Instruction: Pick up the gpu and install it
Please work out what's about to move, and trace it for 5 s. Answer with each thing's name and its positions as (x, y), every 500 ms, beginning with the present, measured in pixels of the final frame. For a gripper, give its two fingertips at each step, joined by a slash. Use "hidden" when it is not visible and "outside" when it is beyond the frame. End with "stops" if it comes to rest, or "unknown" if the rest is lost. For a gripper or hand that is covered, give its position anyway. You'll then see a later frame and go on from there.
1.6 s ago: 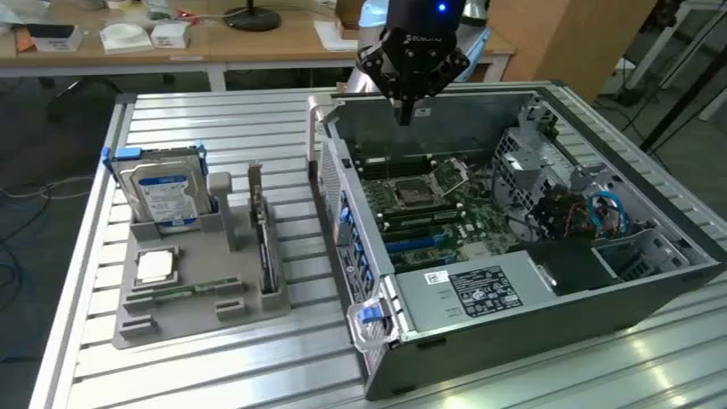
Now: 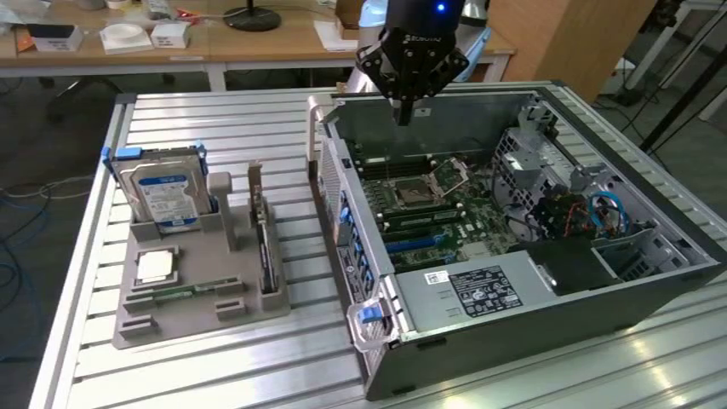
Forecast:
gripper: (400, 122)/(400, 122) (394, 123)/(394, 123) (386, 123)/(386, 123) (375, 125)/(374, 125) (367, 126)/(349, 127) (355, 126)/(324, 128) (337, 128)/(306, 130) (319, 130)/(287, 132) (300, 132)/(267, 134) (281, 135)/(247, 136) (275, 135)/(241, 137)

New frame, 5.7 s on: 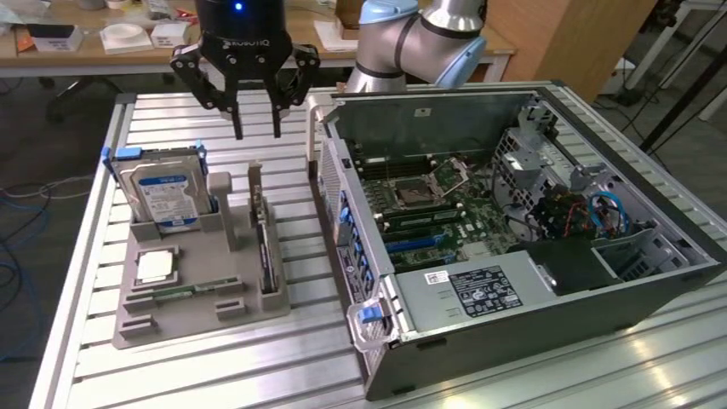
gripper: (275, 135)/(241, 137) (275, 135)/(241, 137) (275, 141)/(242, 143) (276, 147)/(243, 149) (276, 153)/(244, 155) (277, 160)/(245, 162) (278, 170)/(246, 172) (279, 180)/(247, 182) (277, 186)/(246, 189) (276, 192)/(245, 194) (275, 197)/(244, 200)

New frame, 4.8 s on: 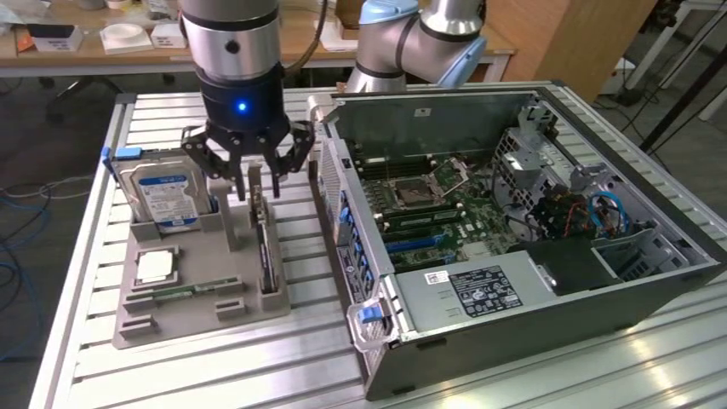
gripper: (275, 195)/(244, 198) (274, 201)/(243, 203) (275, 209)/(244, 212) (278, 218)/(248, 221) (282, 221)/(252, 224) (276, 226)/(246, 229) (276, 230)/(246, 233) (277, 235)/(248, 237) (278, 239)/(249, 242) (279, 244)/(250, 247) (279, 246)/(251, 249)

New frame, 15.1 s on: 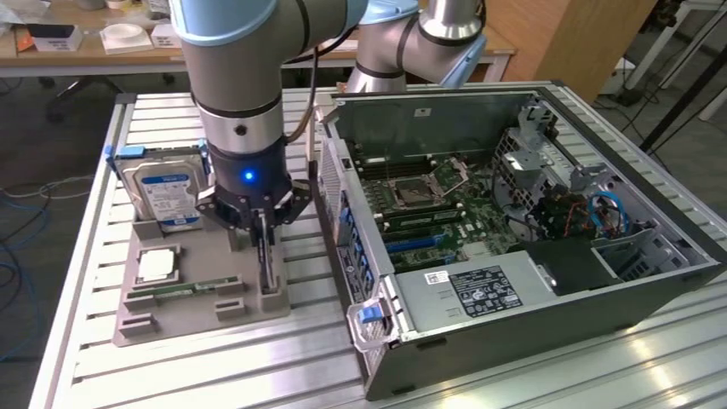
slim graphics card with metal bracket: (262, 232) (262, 230) (262, 227) (261, 225) (261, 219) (259, 210) (258, 201) (257, 191) (256, 181) (255, 171) (254, 161)
gripper: (270, 242)/(257, 243) (270, 241)/(257, 242) (270, 240)/(257, 242) (269, 236)/(257, 237) (269, 229)/(255, 230) (268, 220)/(254, 222) (267, 212)/(253, 213) (266, 205)/(252, 206) (265, 196)/(251, 197) (264, 186)/(249, 187) (263, 175)/(247, 176)

